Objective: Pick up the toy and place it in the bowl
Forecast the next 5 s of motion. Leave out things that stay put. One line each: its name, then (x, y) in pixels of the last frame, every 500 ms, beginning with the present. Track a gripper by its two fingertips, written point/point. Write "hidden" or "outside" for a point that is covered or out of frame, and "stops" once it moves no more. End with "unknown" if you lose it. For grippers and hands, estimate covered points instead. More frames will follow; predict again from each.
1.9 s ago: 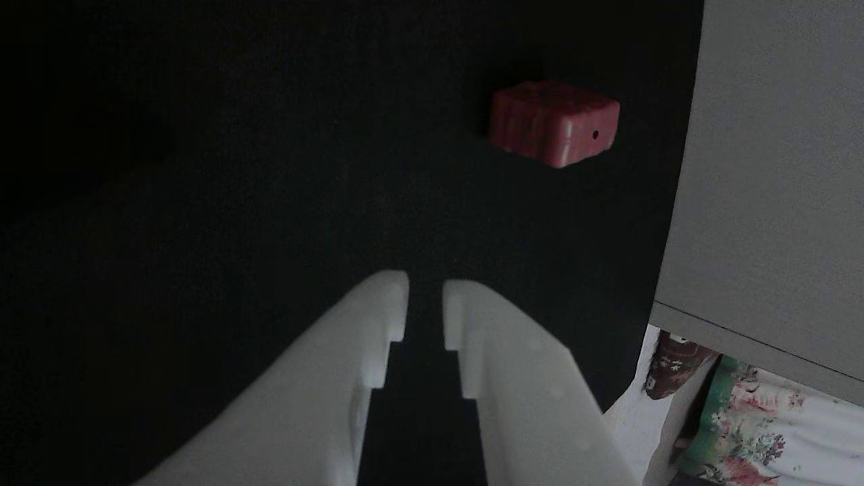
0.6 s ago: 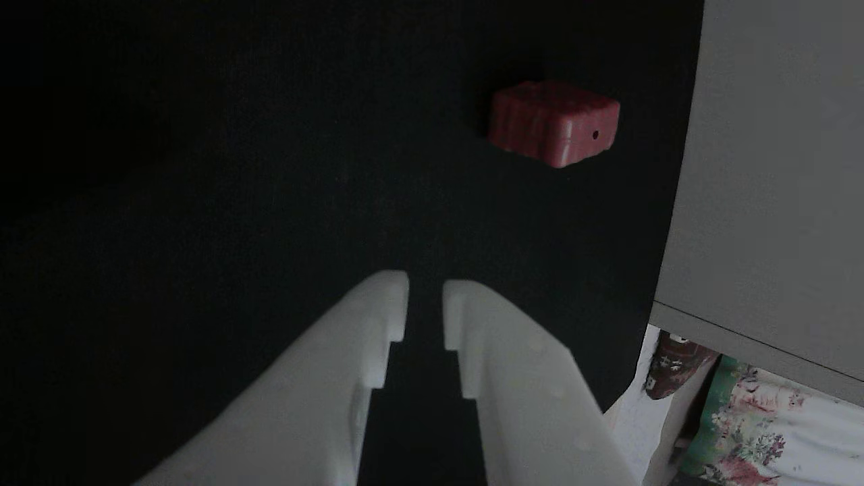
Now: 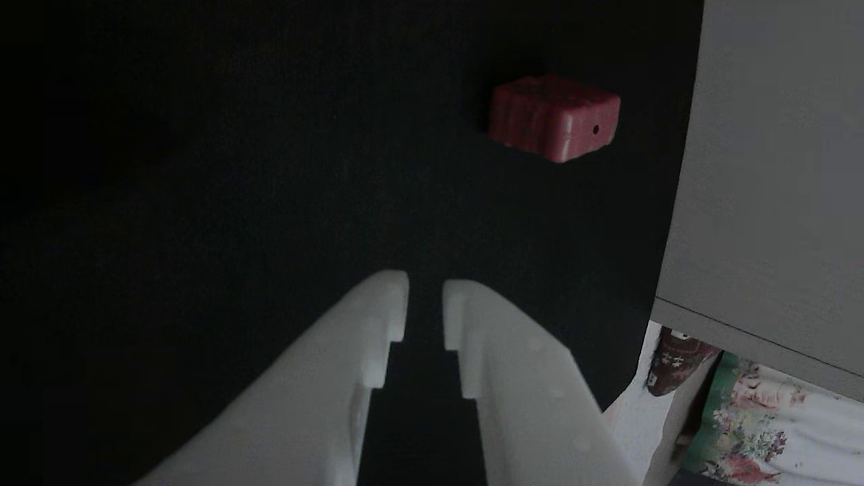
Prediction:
red toy block: (555, 117) (555, 117) (555, 112) (545, 110) (498, 98) (435, 112) (423, 171) (427, 186) (414, 159) (406, 144) (406, 146)
white gripper: (400, 274)/(452, 283) (400, 274)/(452, 283) (400, 274)/(452, 283) (400, 274)/(452, 283) (400, 273)/(452, 283) (405, 269)/(457, 277) (407, 259)/(459, 267) stops

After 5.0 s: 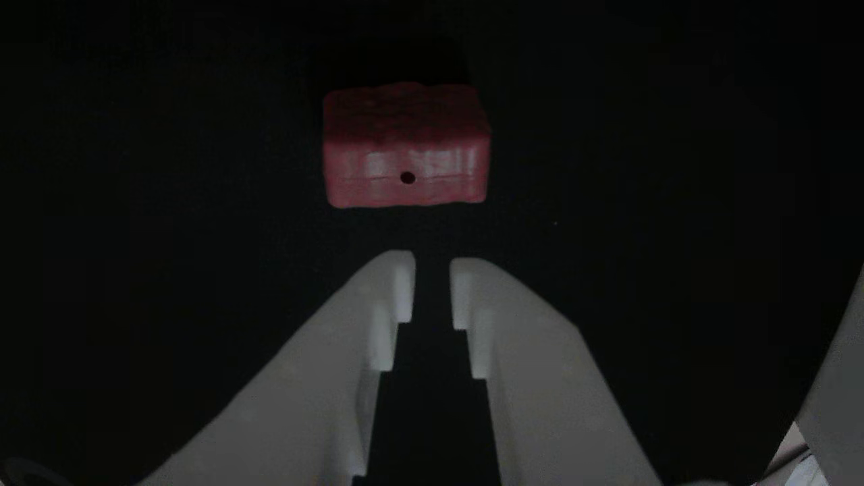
red toy block: (406, 146) (420, 180) (458, 207) (455, 166) (469, 155) (507, 188) (544, 222) (566, 270) (545, 325) (451, 315) (451, 316)
white gripper: (406, 254)/(458, 262) (404, 255)/(456, 263) (404, 257)/(456, 265) (404, 257)/(491, 262) (404, 257)/(542, 263) (404, 257)/(618, 269) (404, 257)/(694, 275) (404, 257)/(740, 278) (402, 256)/(704, 275) (396, 255)/(524, 262) (396, 257)/(524, 264)

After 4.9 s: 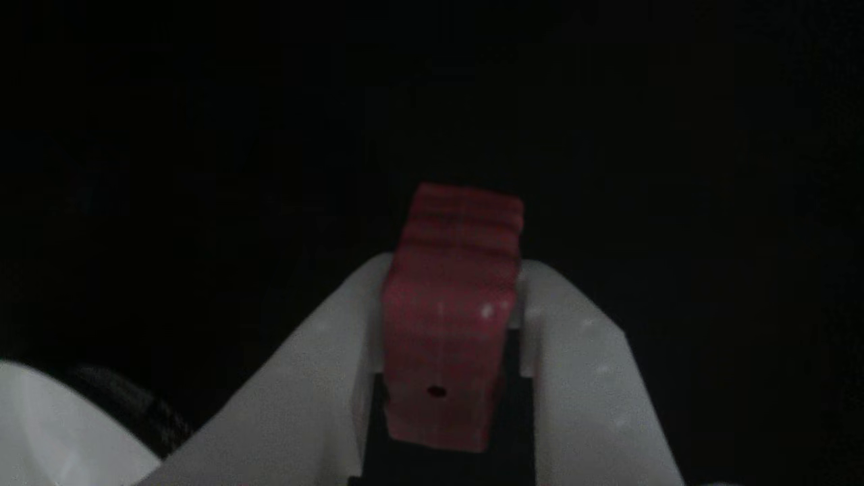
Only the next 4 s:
red toy block: (451, 316) (454, 317) (459, 284) (464, 250) (467, 229) hidden hidden hidden hidden
white gripper: (396, 257)/(524, 263) (397, 258)/(525, 265) (397, 265)/(552, 272) (398, 271)/(579, 279) (399, 278)/(564, 286) (400, 285)/(484, 294) (401, 279)/(452, 288) stops

